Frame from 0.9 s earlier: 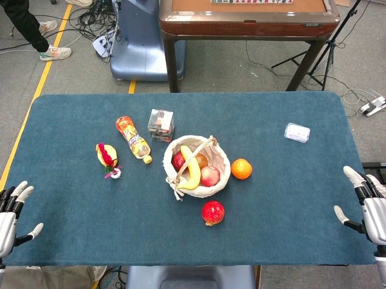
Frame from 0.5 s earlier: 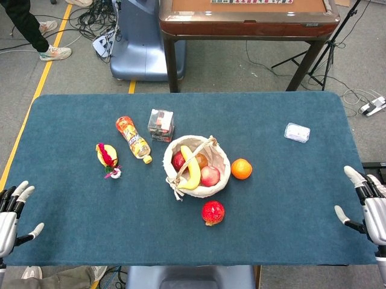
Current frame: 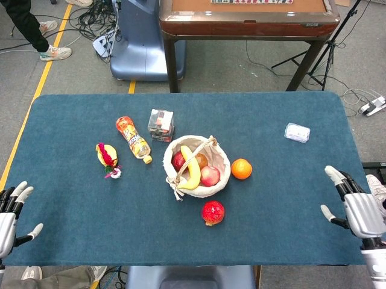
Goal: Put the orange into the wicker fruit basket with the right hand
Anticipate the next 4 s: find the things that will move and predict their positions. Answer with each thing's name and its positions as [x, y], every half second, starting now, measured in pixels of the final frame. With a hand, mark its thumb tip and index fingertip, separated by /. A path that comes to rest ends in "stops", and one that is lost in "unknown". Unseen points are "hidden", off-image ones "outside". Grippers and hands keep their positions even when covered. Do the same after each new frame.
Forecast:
orange: [241, 169] [241, 169] [241, 169] [241, 169] [242, 168] [243, 164] [225, 162] [211, 160] [209, 158]
left robot hand: [42, 225]/[32, 188] [41, 226]/[31, 189] [40, 226]/[31, 189] [37, 228]/[27, 191] [34, 229]/[23, 193] stops
right robot hand: [323, 207]/[327, 168] [289, 194]/[285, 160] [266, 181]/[259, 152] [252, 180]/[243, 155] [245, 178]/[238, 155] [246, 176]/[239, 150] [233, 177]/[226, 147] [237, 176]/[230, 143] [257, 173]/[252, 140]

